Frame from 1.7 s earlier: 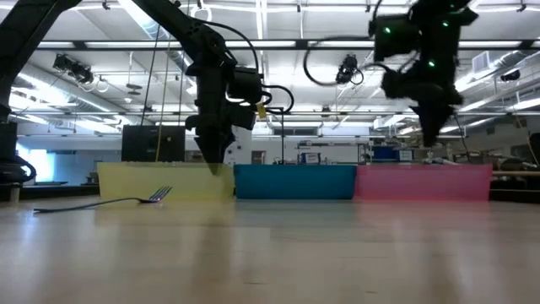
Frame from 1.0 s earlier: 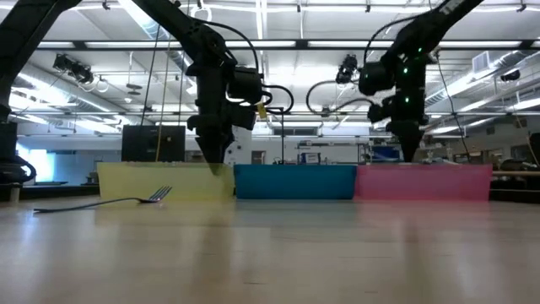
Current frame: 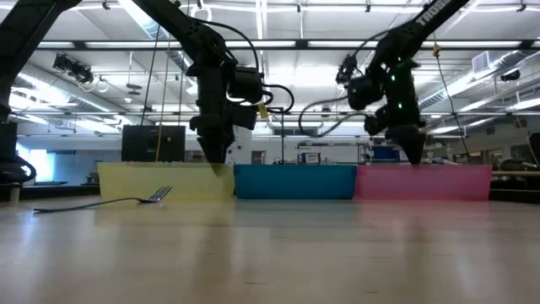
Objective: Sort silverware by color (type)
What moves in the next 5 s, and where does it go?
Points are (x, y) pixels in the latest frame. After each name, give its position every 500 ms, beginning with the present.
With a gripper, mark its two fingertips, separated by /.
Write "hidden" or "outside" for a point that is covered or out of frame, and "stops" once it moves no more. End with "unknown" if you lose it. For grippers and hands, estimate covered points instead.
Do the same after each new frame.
robot's left gripper: (221, 175)/(219, 174) (221, 175)/(219, 174) (221, 175)/(219, 174) (222, 174)/(220, 174) (225, 174)/(223, 174) (227, 174)/(226, 174) (228, 174)/(227, 174) (232, 173)/(231, 173) (232, 173)/(231, 173) (225, 174)/(223, 174) (226, 174)/(224, 174)
robot's right gripper: (416, 168)/(417, 167) (430, 124)/(432, 124) (452, 97)/(458, 100) (533, 115)/outside outside outside outside outside outside (416, 144)/(417, 145) (358, 116)/(358, 116)

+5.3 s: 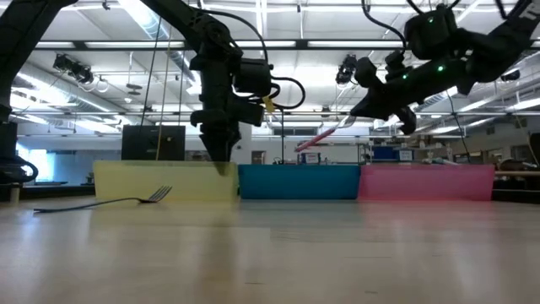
dark-handled metal fork: (108, 201) (108, 201) (108, 201) (108, 201) (107, 201) (100, 202) (79, 203) stops
pink-handled fork: (326, 134) (301, 147) (292, 170) (286, 172) (284, 170) hidden hidden hidden hidden hidden hidden
yellow plastic bin: (165, 182) (165, 182) (164, 182) (162, 182) (162, 182) (158, 181) (151, 181) (150, 181) (150, 181) (154, 181) (162, 182)
robot's left gripper: (225, 174)/(223, 174) (213, 175)/(211, 174) (212, 175)/(210, 174) (211, 175)/(209, 174) (209, 175)/(207, 174) (195, 174)/(194, 173) (192, 172)/(190, 172) (189, 150)/(188, 151) (142, 142)/(137, 140) (138, 178)/(135, 178) (161, 180)/(160, 180)
robot's right gripper: (352, 113)/(352, 113) (325, 122)/(325, 122) (312, 149)/(313, 150) (306, 150)/(311, 154) (299, 144)/(306, 150) (308, 129)/(317, 135) (318, 98)/(327, 103) (319, 101)/(327, 105) (321, 107)/(329, 111) stops

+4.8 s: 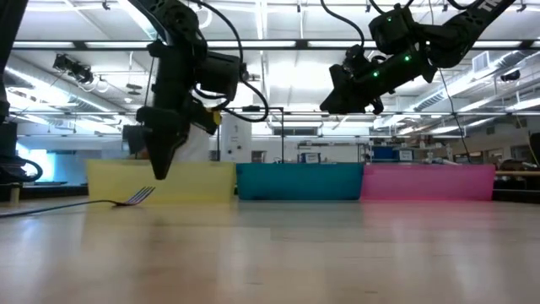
dark-handled metal fork: (79, 203) (79, 203) (79, 203) (80, 204) (83, 204) (83, 204) (86, 203) (89, 202) (102, 193) (149, 143) (165, 121)
robot's left gripper: (161, 179)/(159, 180) (160, 180)/(160, 180) (131, 167)/(130, 164) (101, 186)/(102, 186) (87, 204)/(88, 205) (105, 195)/(107, 194) (113, 197)/(116, 197) (109, 208)/(110, 208) (119, 200)/(119, 200) (173, 141)/(173, 141) (190, 111)/(190, 111)

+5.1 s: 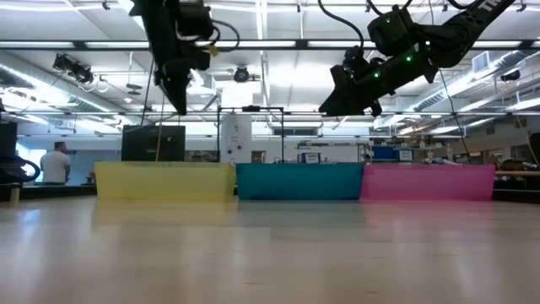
dark-handled metal fork: (166, 118) (168, 151) hidden hidden hidden hidden hidden hidden hidden hidden hidden
robot's left gripper: (183, 116)/(183, 116) (180, 154)/(180, 154) (178, 167)/(179, 166) (179, 166)/(179, 166) (195, 104)/(195, 103) (176, 49)/(175, 47) (167, 94)/(167, 93) (158, 128)/(157, 127) (146, 143)/(144, 143) (145, 146)/(143, 145) (150, 107)/(148, 106)
robot's right gripper: (320, 110)/(327, 114) (321, 114)/(329, 118) (323, 120)/(331, 124) (323, 120)/(330, 124) (328, 66)/(330, 75) (393, 9)/(391, 21) (418, 41)/(412, 52) (422, 71)/(412, 82) (425, 76)/(415, 88) (425, 76)/(415, 88) (424, 66)/(414, 78)

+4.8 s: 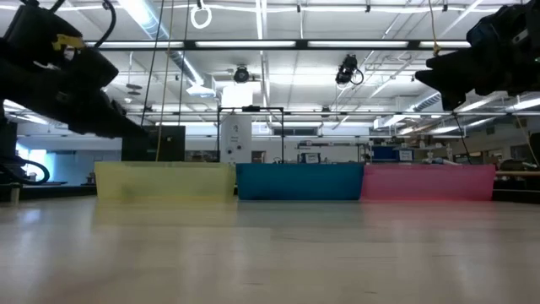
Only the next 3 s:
robot's left gripper: (147, 133)/(145, 132) (146, 69)/(144, 67) (144, 58)/(142, 56) stops
robot's right gripper: (427, 67)/(416, 79) (417, 73)/(410, 83) stops

